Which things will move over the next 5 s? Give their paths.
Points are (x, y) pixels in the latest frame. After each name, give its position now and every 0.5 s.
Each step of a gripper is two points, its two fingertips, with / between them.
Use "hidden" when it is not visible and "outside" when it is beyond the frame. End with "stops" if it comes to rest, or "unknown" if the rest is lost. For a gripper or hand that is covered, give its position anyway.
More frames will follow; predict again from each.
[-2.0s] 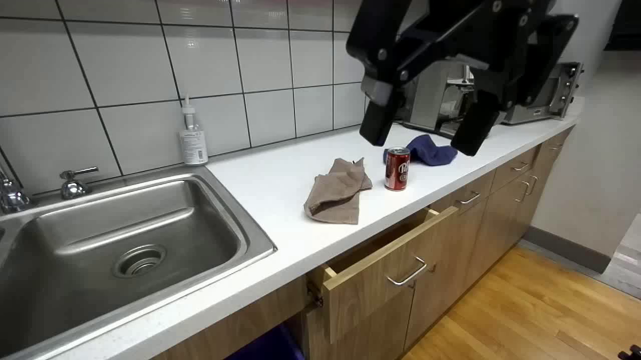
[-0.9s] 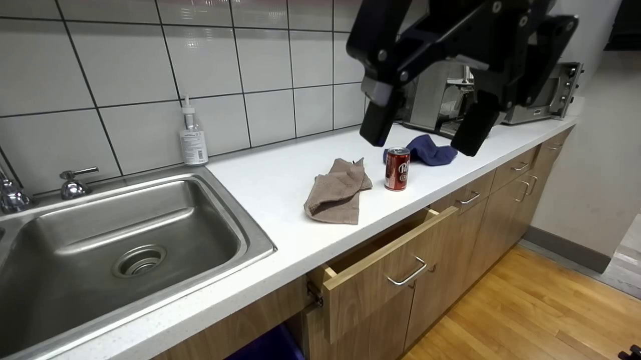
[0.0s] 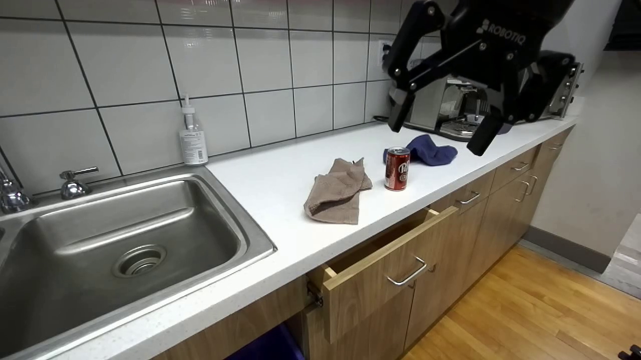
gripper: (467, 148)/(395, 129) (480, 156)/(409, 132) (476, 175)/(409, 150) (468, 191)/(410, 165) (464, 199)/(409, 172) (463, 199)/(409, 172) (464, 203)/(413, 178) (456, 208)/(411, 185) (446, 219)/(405, 197) (438, 229)/(399, 208) (434, 242)/(397, 221)

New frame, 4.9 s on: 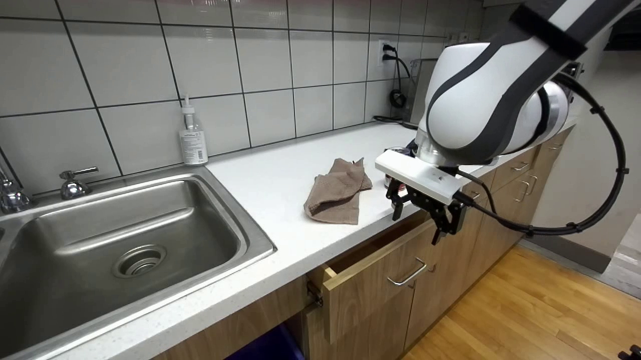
gripper: (434, 241)/(397, 220) (430, 249)/(394, 228) (425, 249)/(390, 227) (425, 257)/(389, 234) (429, 259)/(393, 236) (433, 263)/(397, 239) (437, 261)/(401, 237) (437, 258)/(401, 234) (436, 260)/(401, 236) stops

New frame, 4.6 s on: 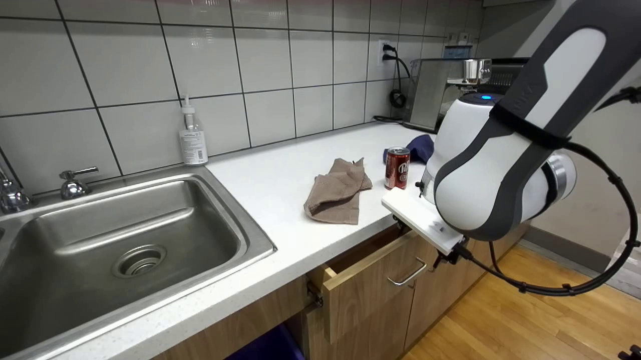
wooden drawer with metal handle: (379, 260) (380, 261) (381, 262) (384, 264) (388, 266) (390, 269) (392, 270) (392, 270) (392, 270) (393, 271) (397, 274)
gripper: (436, 263)/(402, 238) (435, 264)/(402, 239) (434, 270)/(400, 244) (438, 274)/(403, 247) (443, 280)/(407, 252) (446, 286)/(409, 256) (447, 287)/(410, 257) (447, 288)/(410, 257) (446, 289)/(410, 258) (441, 294)/(406, 261) (449, 300)/(411, 266)

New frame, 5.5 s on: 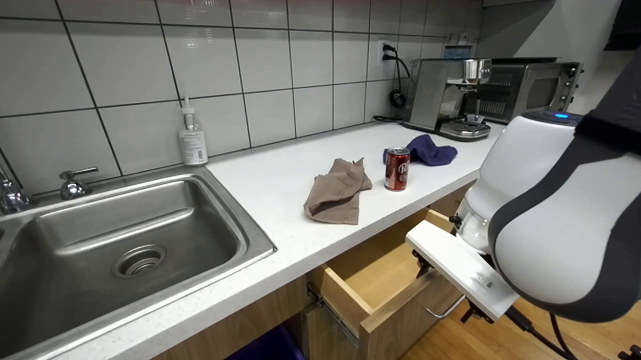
gripper: (462, 315)/(421, 278) (473, 325)/(428, 287) (476, 326)/(430, 288) (476, 326)/(431, 288) (476, 327)/(430, 288) (476, 327)/(430, 289) (481, 313)/(438, 276) (481, 300)/(439, 264) (482, 298)/(434, 266) (487, 293)/(435, 266) (493, 286)/(436, 266)

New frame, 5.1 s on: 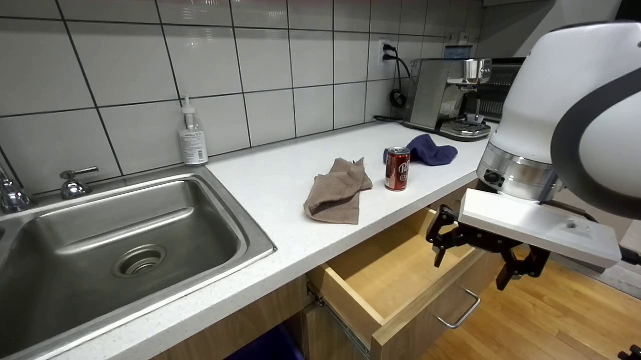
gripper: (495, 283)/(438, 264) (505, 267)/(448, 252) (520, 245)/(464, 231) (525, 239)/(469, 225) (525, 239)/(469, 226) (523, 233)/(467, 220) (510, 199)/(460, 188) (503, 171)/(456, 160) (492, 153)/(448, 144) (478, 146)/(438, 138) (463, 137)/(426, 131)

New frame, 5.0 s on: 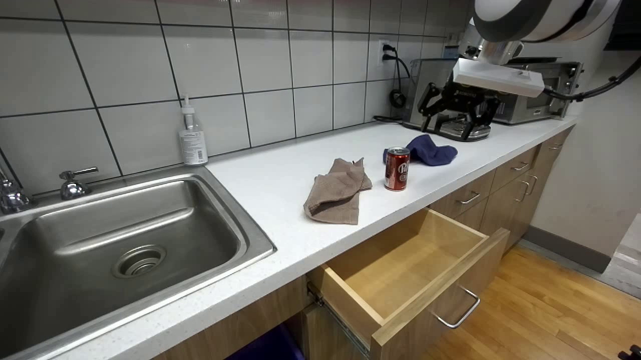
gripper: (463, 137)/(426, 131) (445, 136)/(409, 132) (430, 144)/(396, 141) (422, 152)/(388, 150) (420, 158)/(386, 156) (419, 159)/(386, 157) (417, 160)/(384, 159) (413, 161)/(380, 160) (407, 164)/(386, 164) (407, 164)/(386, 164) (413, 162)/(391, 162)

